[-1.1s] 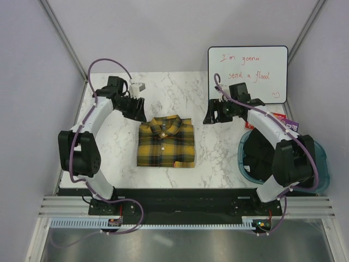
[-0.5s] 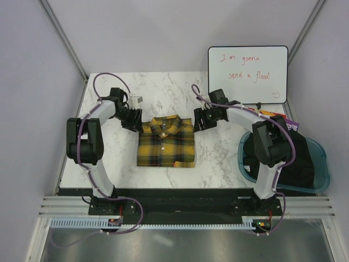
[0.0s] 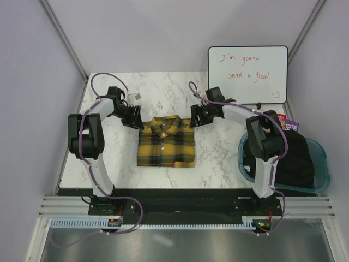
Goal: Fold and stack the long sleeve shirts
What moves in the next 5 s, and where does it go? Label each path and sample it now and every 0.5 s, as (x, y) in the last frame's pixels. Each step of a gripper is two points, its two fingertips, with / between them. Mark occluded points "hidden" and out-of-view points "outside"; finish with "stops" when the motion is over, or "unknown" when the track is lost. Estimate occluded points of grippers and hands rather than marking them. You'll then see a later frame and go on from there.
yellow plaid folded shirt: (166, 143) (166, 143) (166, 143) (166, 143) (167, 137) (167, 134) (167, 134) (146, 128) (110, 121) (100, 118) (101, 118)
robot's left gripper: (139, 128)/(144, 128) (141, 126)/(144, 126) (143, 126)/(144, 126) (143, 126)/(143, 126) (141, 118)/(141, 118) (134, 116)/(142, 117) (165, 134)/(178, 142) (149, 131)/(162, 138) (101, 129)/(113, 134) (90, 123)/(103, 131) (89, 152)/(104, 153)
robot's right gripper: (191, 127)/(198, 125) (190, 125)/(196, 123) (190, 126)/(195, 125) (191, 126)/(191, 126) (191, 116)/(191, 116) (188, 113)/(196, 111) (189, 125)/(199, 123) (201, 120)/(213, 119) (203, 117)/(215, 116) (203, 113)/(215, 112) (202, 112)/(215, 111)

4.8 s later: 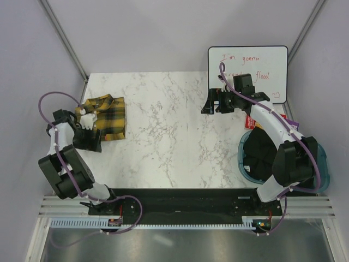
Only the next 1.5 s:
yellow plaid folded shirt: (100, 118) (102, 116) (105, 105) (109, 95)
robot's left gripper: (85, 148)/(100, 150) (93, 143)/(108, 144) (95, 125)/(109, 126) (100, 114)/(114, 113)

